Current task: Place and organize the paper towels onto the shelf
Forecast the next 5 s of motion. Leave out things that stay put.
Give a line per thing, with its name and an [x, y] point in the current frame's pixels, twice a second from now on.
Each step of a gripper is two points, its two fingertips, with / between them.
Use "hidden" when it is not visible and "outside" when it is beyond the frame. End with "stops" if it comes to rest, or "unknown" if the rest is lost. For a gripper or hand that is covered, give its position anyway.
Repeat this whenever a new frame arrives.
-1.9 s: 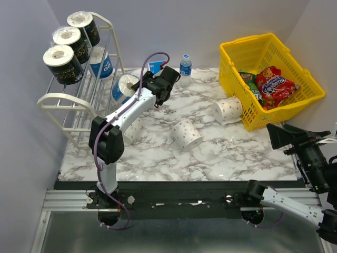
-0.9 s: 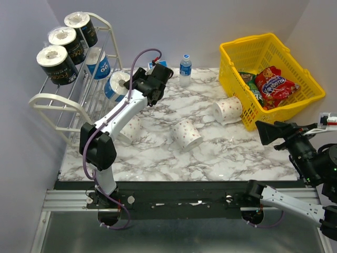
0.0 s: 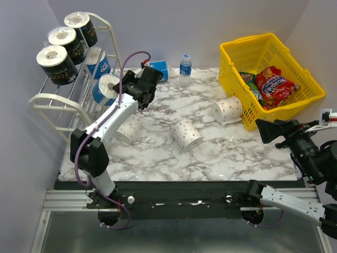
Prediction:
blue-wrapped paper roll: [106, 90] [101, 92] [96, 92] [96, 92] [96, 92] [92, 88] [89, 84] [89, 83] [91, 82] [96, 80] [97, 80]
robot's left gripper: [114, 88]/[121, 92] [106, 86]/[115, 92] [102, 82]/[115, 90] [117, 81]/[128, 88] [114, 106]/[116, 107] [102, 96]/[103, 97] [97, 89]/[98, 89] [98, 90]/[99, 90] [100, 95]/[101, 95] [99, 97]/[99, 98] [103, 94]/[104, 94]
robot's right gripper: [258, 119]/[276, 119] [261, 119]/[277, 120] [260, 121]/[277, 121] [259, 123]/[276, 123] [253, 125]/[270, 123] [253, 123]/[270, 121] [253, 122]/[271, 119] [253, 122]/[271, 119] [257, 121]/[274, 119] [261, 122]/[279, 120] [260, 123]/[277, 120]

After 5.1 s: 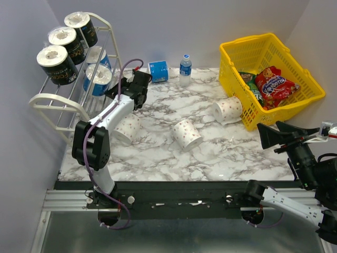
robot's left gripper: [106, 94]/[106, 94] [110, 84]/[111, 85] [110, 83]/[111, 83] [108, 84]/[108, 84] [106, 84]/[107, 84] [105, 86]/[105, 86] [103, 85]/[105, 86] [123, 77]/[133, 86] [153, 64]/[170, 71] [152, 65]/[168, 68] [152, 63]/[167, 63]
robot's right gripper: [260, 123]/[277, 120] [261, 123]/[278, 121] [266, 124]/[283, 122] [274, 120]/[293, 120] [271, 120]/[290, 119] [275, 122]/[293, 121] [274, 123]/[292, 123] [273, 124]/[291, 123] [263, 126]/[281, 123] [249, 125]/[268, 121] [229, 124]/[248, 118]

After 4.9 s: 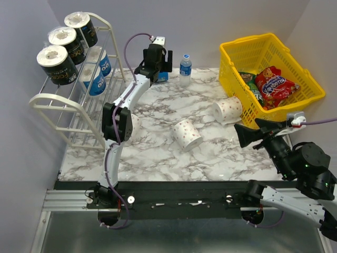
blue-wrapped paper roll: [158, 72] [158, 72] [158, 72] [159, 71] [160, 70] [162, 69] [163, 72] [167, 91] [175, 97] stops
robot's left gripper: [153, 64]/[168, 65] [147, 67]/[161, 64] [148, 69]/[160, 65] [150, 73]/[161, 68] [152, 73]/[163, 67] [155, 70]/[163, 66] [156, 73]/[163, 70] [165, 72]/[169, 73] [160, 87]/[173, 94] [179, 91]/[189, 101] [182, 93]/[190, 101]
robot's right gripper: [236, 124]/[255, 118] [224, 124]/[243, 118] [225, 124]/[244, 117] [225, 124]/[244, 116] [224, 122]/[245, 114] [223, 121]/[244, 113] [225, 121]/[246, 113] [249, 123]/[270, 117] [255, 129]/[274, 123] stops

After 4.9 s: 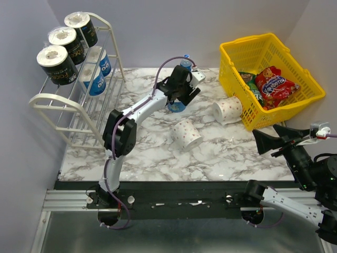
blue-wrapped paper roll: [176, 99] [176, 99] [175, 99] [175, 99] [173, 99] [171, 99] [152, 94] [126, 101] [110, 101] [104, 101] [98, 101]
robot's left gripper: [183, 91]/[191, 100] [181, 93]/[187, 100] [176, 93]/[185, 101] [174, 94]/[182, 101] [173, 95]/[180, 101] [171, 95]/[177, 100] [156, 94]/[163, 99] [132, 98]/[140, 103] [118, 99]/[126, 103] [109, 100]/[117, 103] [104, 97]/[112, 101]

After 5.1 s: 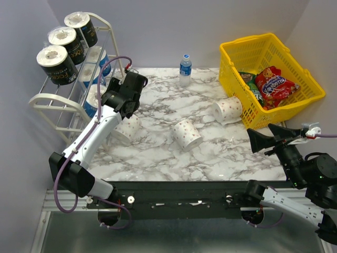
blue-wrapped paper roll: [96, 101] [92, 102] [88, 102] [84, 103] [85, 103] [86, 103] [82, 103] [80, 102] stops
robot's left gripper: [103, 97]/[112, 100] [101, 95]/[109, 98] [94, 95]/[103, 98] [90, 94]/[100, 99] [96, 88]/[106, 93] [107, 98]/[113, 103] [97, 105]/[102, 108] [93, 105]/[98, 107] [93, 107]/[99, 109] [118, 99]/[137, 102] [126, 126]/[143, 123]
robot's right gripper: [249, 128]/[269, 123] [249, 128]/[269, 123] [251, 129]/[270, 124] [252, 129]/[271, 124] [253, 129]/[273, 125] [254, 129]/[273, 125] [254, 129]/[273, 125] [253, 129]/[273, 125] [254, 130]/[274, 125] [245, 131]/[265, 127] [246, 134]/[264, 131]

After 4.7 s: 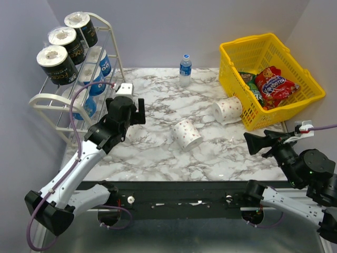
white dotted paper roll: [127, 128] [127, 127] [127, 127] [127, 125] [127, 123] [127, 120] [128, 117] stops
robot's left gripper: [123, 111]/[143, 112] [122, 135]/[136, 127] [121, 140]/[132, 130] [124, 136]/[133, 128] [125, 133]/[131, 128] [123, 124]/[128, 120] [127, 113]/[137, 109] [137, 120]/[150, 115] [127, 112]/[139, 119] [130, 116]/[134, 128] [132, 115]/[134, 127]
robot's right gripper: [246, 132]/[265, 129] [245, 135]/[262, 131] [248, 136]/[264, 132] [247, 136]/[264, 132] [250, 136]/[267, 133] [252, 136]/[269, 132] [254, 136]/[271, 133] [254, 137]/[271, 133] [260, 138]/[275, 135] [263, 137]/[280, 134] [262, 136]/[280, 132]

